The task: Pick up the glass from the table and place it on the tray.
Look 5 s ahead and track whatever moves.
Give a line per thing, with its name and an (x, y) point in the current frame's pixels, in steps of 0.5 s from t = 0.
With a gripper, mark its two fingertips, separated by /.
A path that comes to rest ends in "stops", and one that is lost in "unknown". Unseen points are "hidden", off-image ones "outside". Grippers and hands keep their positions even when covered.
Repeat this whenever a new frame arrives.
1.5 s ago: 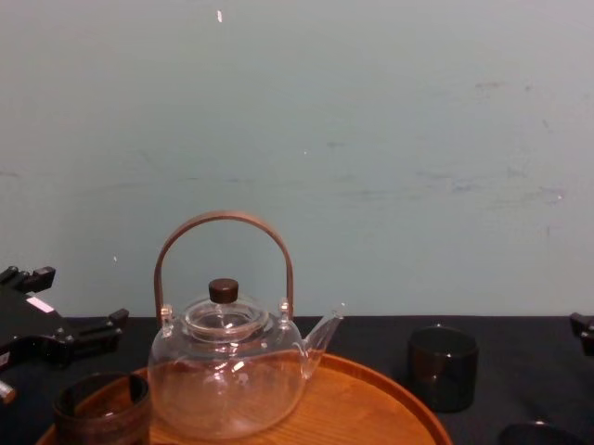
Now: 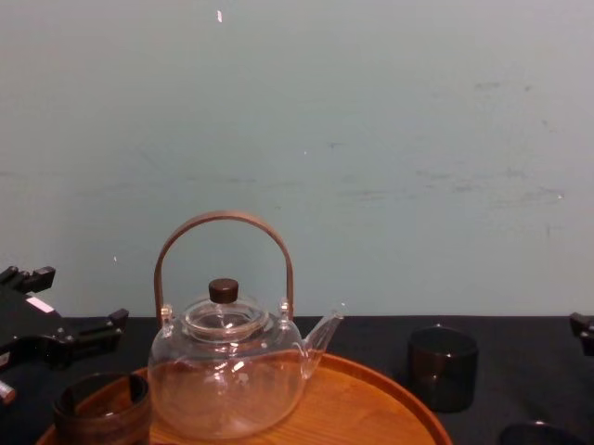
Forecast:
right gripper: (574, 322)/(592, 297) (579, 323)/(592, 299) (585, 324)/(592, 300) outside outside outside outside outside outside (524, 443)/(575, 436) (513, 443)/(564, 433)

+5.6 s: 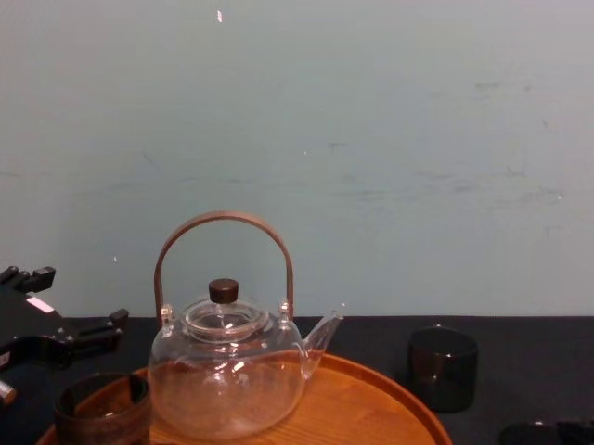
dark tinted glass: (541, 439) (541, 439) (547, 438) (531, 402) (451, 357) (370, 382) (339, 418) (328, 434) (322, 440) (321, 442) hidden
right gripper: (510, 443)/(560, 432) (512, 443)/(559, 433) (515, 443)/(563, 429) (502, 401)/(552, 355) (421, 356)/(471, 303) (339, 388)/(387, 324) (304, 435)/(351, 369) (292, 443)/(337, 407) (288, 443)/(334, 429) (291, 443)/(337, 439) (292, 443)/(339, 443)

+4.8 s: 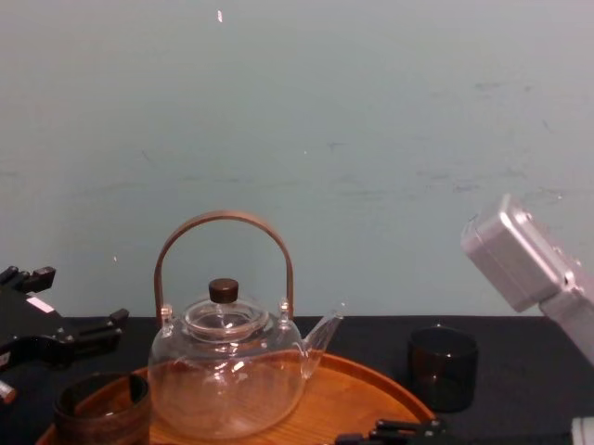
right gripper: (292, 443)/(339, 443) (290, 443)/(339, 443) (290, 443)/(340, 442) (314, 443)/(365, 440) (391, 443)/(443, 417) (475, 421)/(528, 375) (510, 389)/(564, 345) (489, 369)/(547, 336) (472, 352)/(532, 323) (459, 341)/(519, 312) (445, 333)/(505, 302)

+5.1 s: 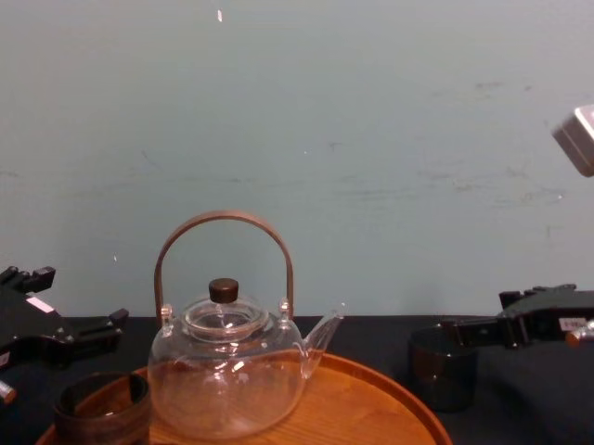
right gripper: (443, 331)/(502, 300) (426, 331)/(483, 300) (415, 333)/(471, 303) (412, 338)/(469, 309) (413, 344)/(470, 315) (414, 345)/(470, 317) (415, 347)/(470, 318) (416, 351)/(472, 324) (415, 349)/(471, 323) (411, 352)/(466, 327) (410, 359)/(463, 335)

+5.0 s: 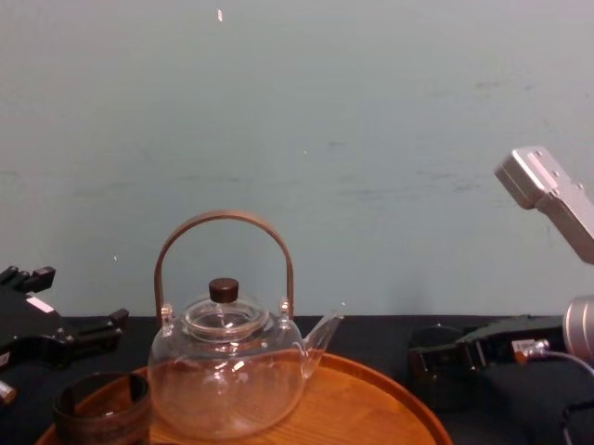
dark tinted glass: (443, 369) (441, 369) (441, 369) (443, 364) (448, 339) (432, 320) (381, 358) (364, 375) (364, 396) (364, 407) (364, 410)
right gripper: (410, 359)/(463, 335) (411, 359)/(462, 337) (411, 359)/(462, 337) (414, 354)/(465, 332) (423, 331)/(473, 307) (408, 314)/(458, 282) (358, 357)/(406, 312) (340, 374)/(386, 331) (340, 397)/(385, 353) (341, 407)/(386, 361) (341, 408)/(388, 361)

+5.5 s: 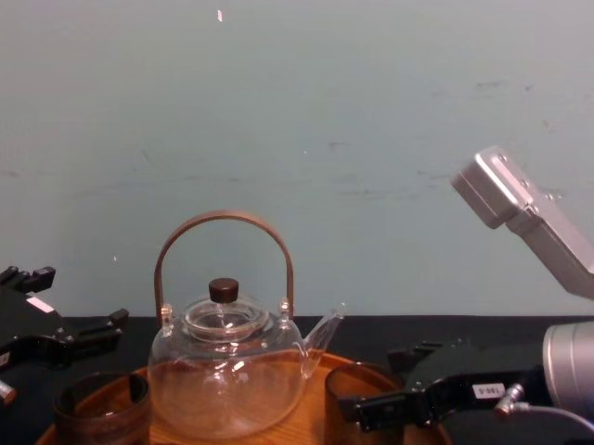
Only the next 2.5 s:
right gripper: (342, 409)/(391, 361) (360, 407)/(407, 358) (420, 402)/(466, 352) (482, 337)/(541, 298) (504, 323)/(574, 295) (510, 334)/(582, 309)

